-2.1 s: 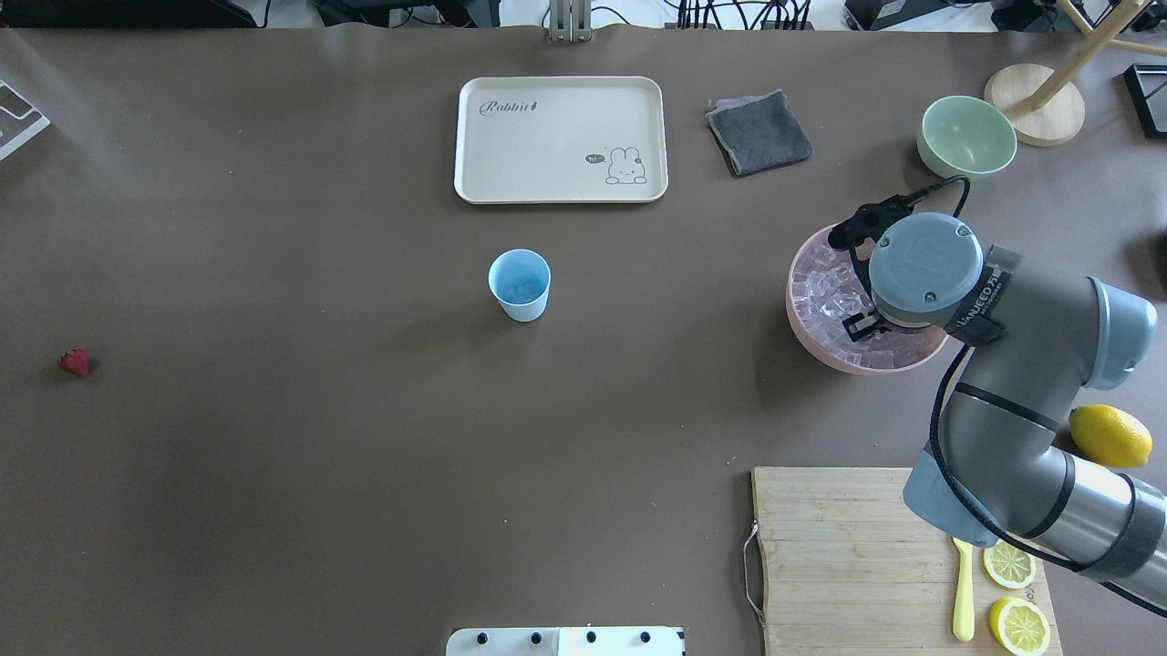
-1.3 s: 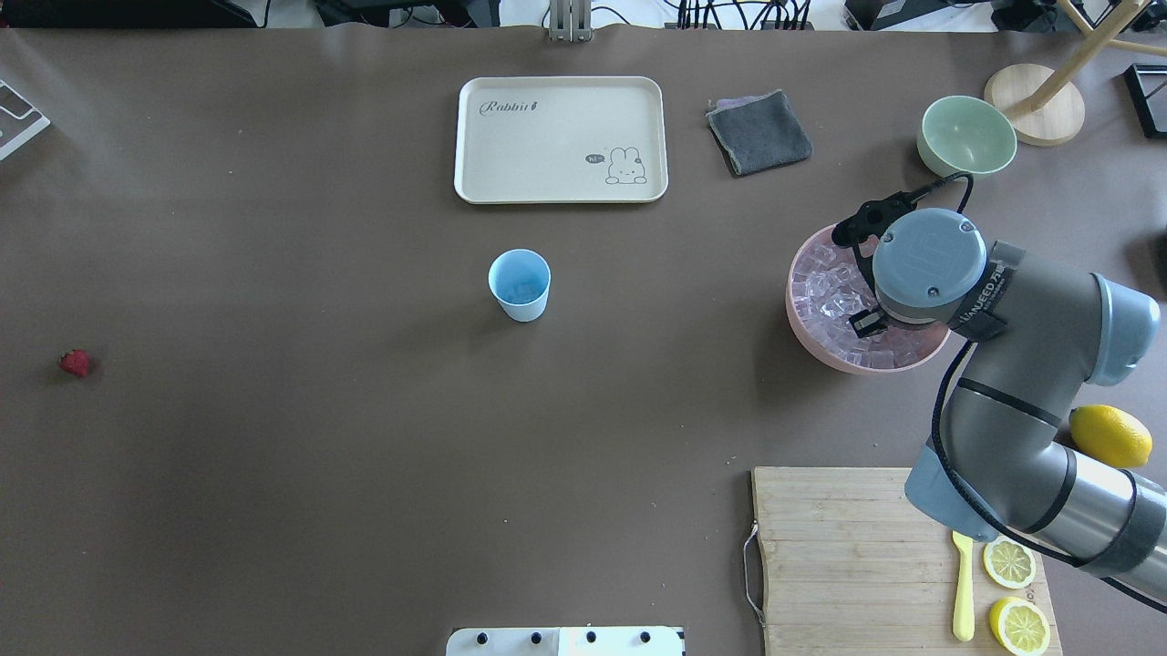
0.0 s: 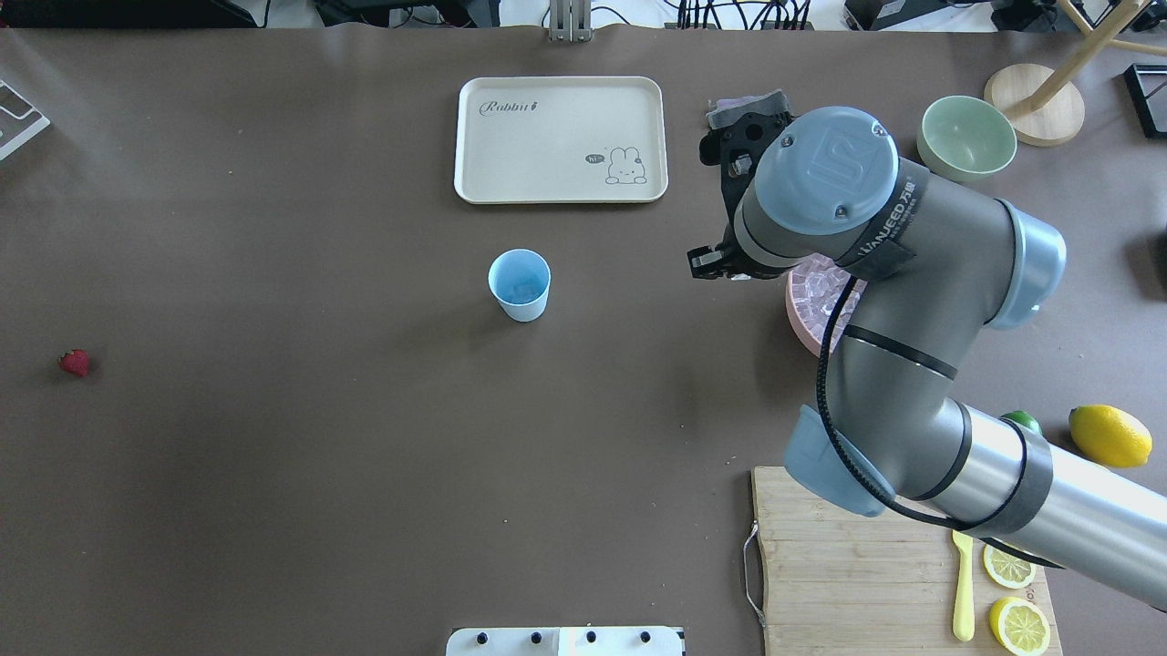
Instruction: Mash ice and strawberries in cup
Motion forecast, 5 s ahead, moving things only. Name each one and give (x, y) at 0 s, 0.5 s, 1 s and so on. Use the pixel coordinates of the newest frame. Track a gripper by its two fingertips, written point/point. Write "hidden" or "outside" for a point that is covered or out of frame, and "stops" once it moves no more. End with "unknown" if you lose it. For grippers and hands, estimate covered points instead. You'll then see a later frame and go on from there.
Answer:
clear ice cube: (738, 275) hidden hidden hidden hidden hidden (520, 290) stops
robot's left gripper: outside outside outside outside outside outside outside outside outside/(10, 159) (14, 208)/(87, 211) (24, 260)/(93, 263)
robot's right gripper: (731, 268)/(751, 263) (585, 284)/(606, 282) (531, 270)/(550, 270) (510, 253)/(529, 255) (500, 250)/(530, 253) (502, 242)/(576, 247) (664, 181)/(743, 180) (907, 71)/(982, 57) outside outside outside

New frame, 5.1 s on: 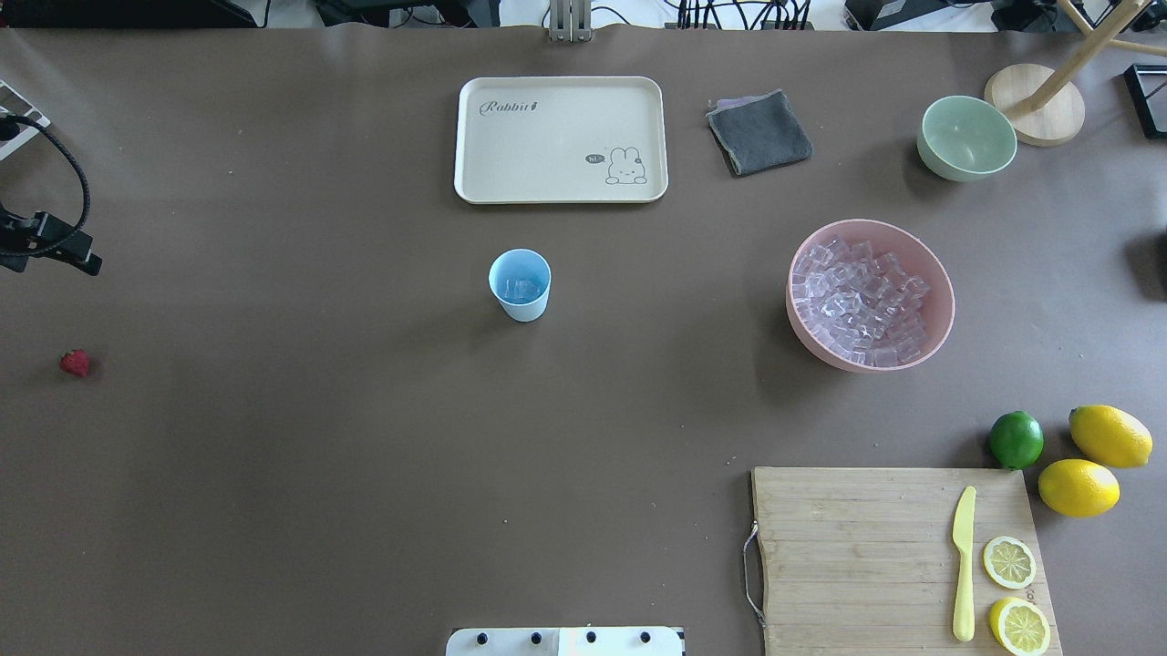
red strawberry: (75, 363) (75, 363) (75, 363) (75, 363) (75, 363) (75, 363) (83, 356) (107, 339) (198, 280) (340, 265) (472, 263)
robot's left gripper: (29, 265)/(97, 269) (46, 289)/(109, 297) (35, 300)/(98, 308) (39, 320)/(102, 327) (47, 342)/(108, 347) (57, 354)/(110, 357) (72, 361)/(95, 363) (86, 351)/(107, 353) (194, 272)/(216, 273) (354, 267)/(379, 264) (464, 265)/(490, 258)

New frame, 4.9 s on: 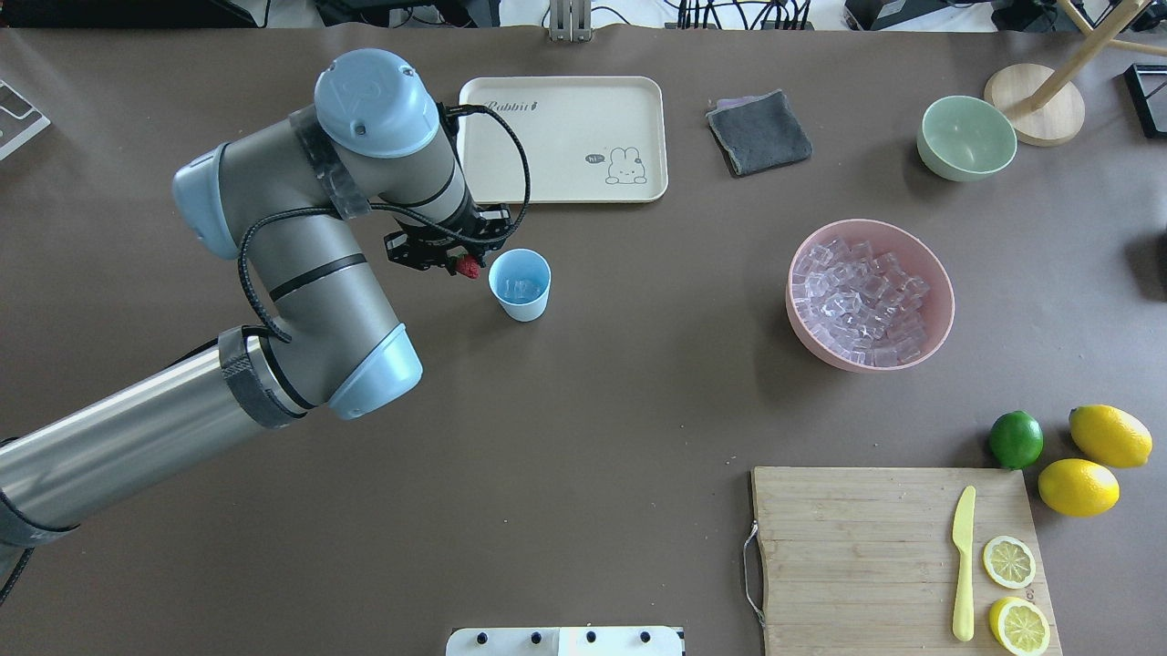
red strawberry: (467, 264) (502, 258) (518, 276) (526, 294) stops
robot's left gripper: (454, 268)/(479, 262) (503, 256)/(528, 248) (498, 260)/(533, 249) (388, 278)/(459, 257) (132, 284)/(205, 278) outside outside outside outside outside outside

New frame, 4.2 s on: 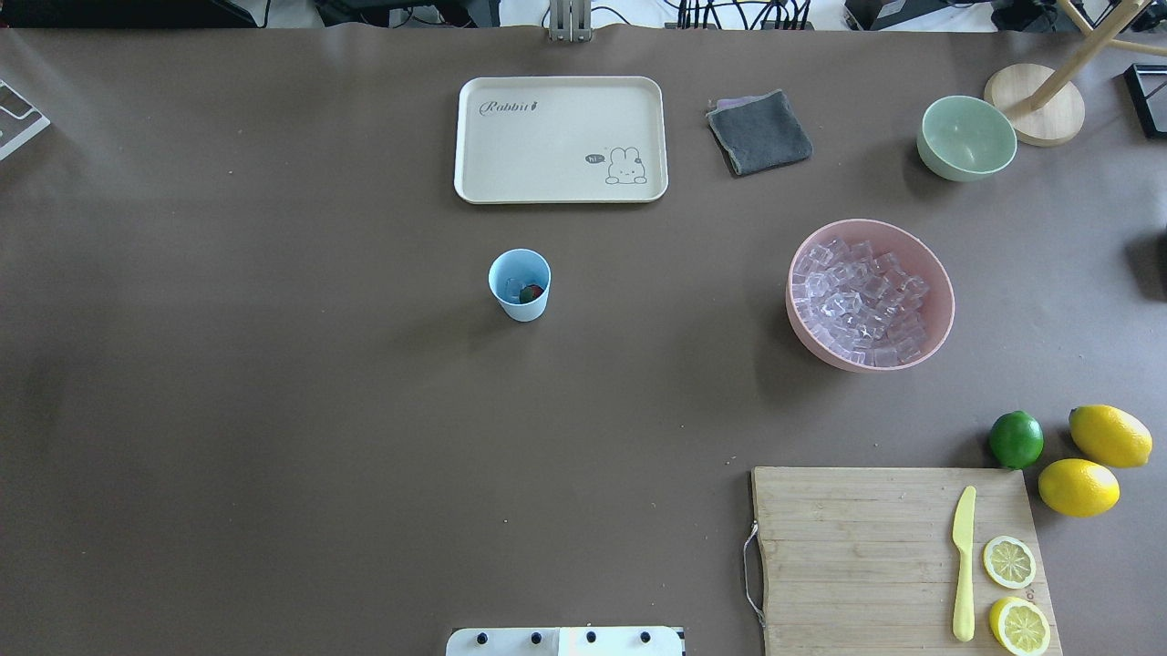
steel muddler with black tip: hidden hidden hidden hidden (42, 122) (217, 110) (377, 98) (451, 128) (481, 178) (497, 188) (504, 203)
robot's left gripper: outside outside outside outside (24, 126)/(46, 131) (215, 85)/(237, 86) (371, 85)/(396, 84) (447, 131)/(472, 128) (468, 180)/(492, 177) (485, 185)/(508, 182) (492, 201)/(515, 198)

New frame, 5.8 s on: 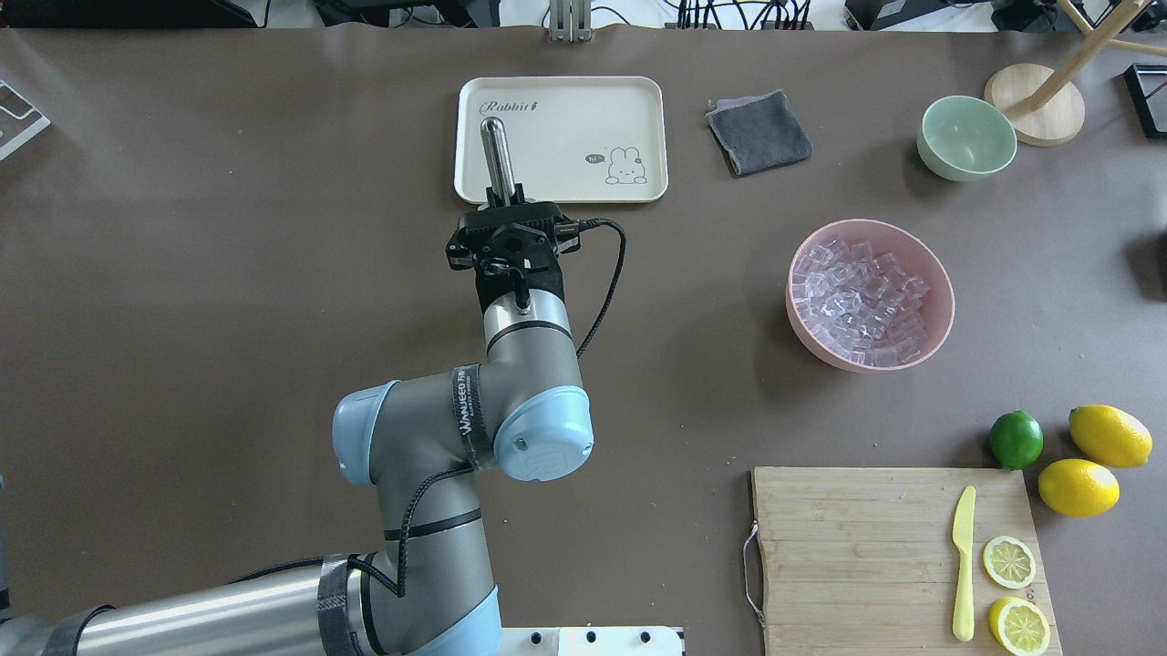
steel muddler with black tip: (507, 197) (502, 208) (498, 218) (498, 202) (449, 153) (346, 160) (158, 198) (10, 287) hidden hidden (0, 286)
robot's left gripper: (494, 190)/(517, 187) (489, 178)/(513, 175) (484, 216)/(507, 213) (486, 199)/(509, 196) (442, 157)/(468, 153) (332, 150)/(356, 144) (150, 174)/(175, 170) (2, 271)/(26, 271) outside outside outside

